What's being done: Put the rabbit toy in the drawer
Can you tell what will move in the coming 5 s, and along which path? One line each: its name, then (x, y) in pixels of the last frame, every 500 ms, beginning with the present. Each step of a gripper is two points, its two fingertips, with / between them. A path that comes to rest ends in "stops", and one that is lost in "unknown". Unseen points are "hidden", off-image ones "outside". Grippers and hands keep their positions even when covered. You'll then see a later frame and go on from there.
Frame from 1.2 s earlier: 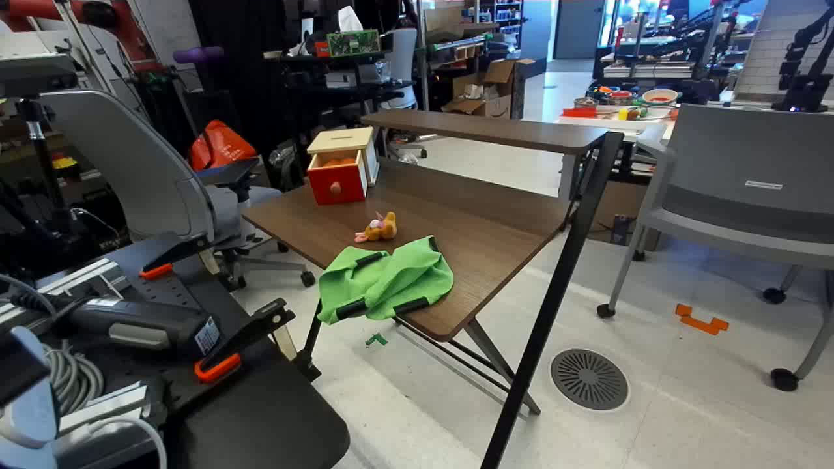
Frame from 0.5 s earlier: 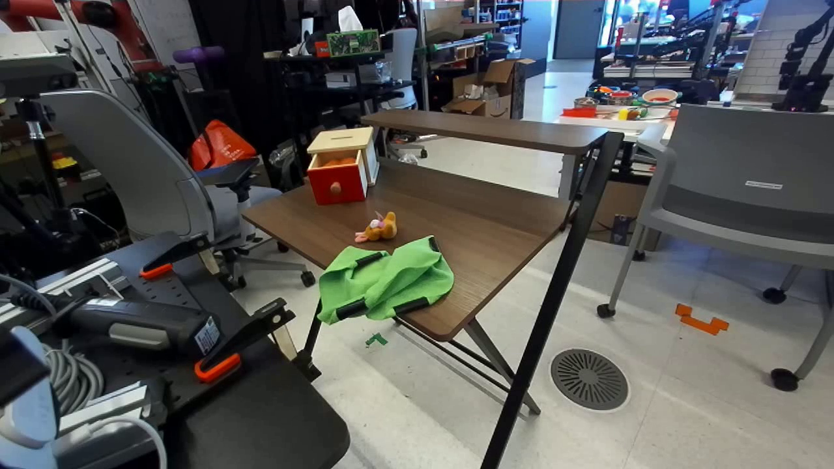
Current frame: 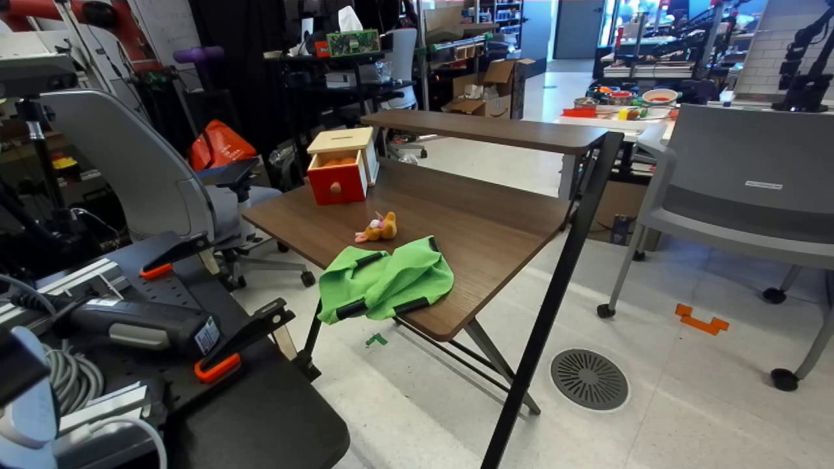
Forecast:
orange rabbit toy: (378, 229) (378, 229) (378, 229) (378, 229) (378, 229) (379, 230) (384, 231) (384, 220) (374, 173) (343, 129) (324, 137)
gripper: outside (331, 97)/(310, 94) (351, 178)/(331, 166) (377, 211)/(358, 197) (379, 229)/(361, 214) (377, 242)/(364, 230) (376, 243)/(372, 240) (376, 236)/(374, 235) (364, 184)/(362, 183) (334, 141)/(332, 140) (315, 149)/(313, 148)

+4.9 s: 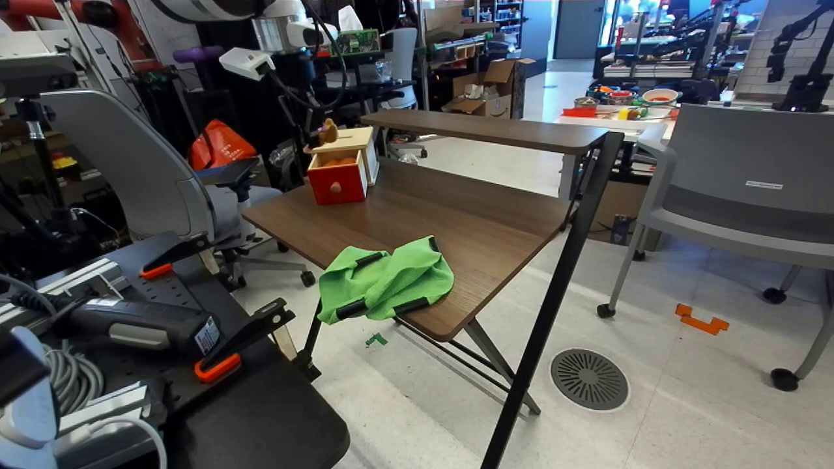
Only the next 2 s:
orange rabbit toy: (323, 134) (332, 155) (335, 158) (339, 161) (341, 163)
gripper: (316, 147)/(314, 146) (324, 162)/(322, 161) (332, 165)/(327, 162) (339, 166)/(324, 156) (341, 164)/(323, 152)

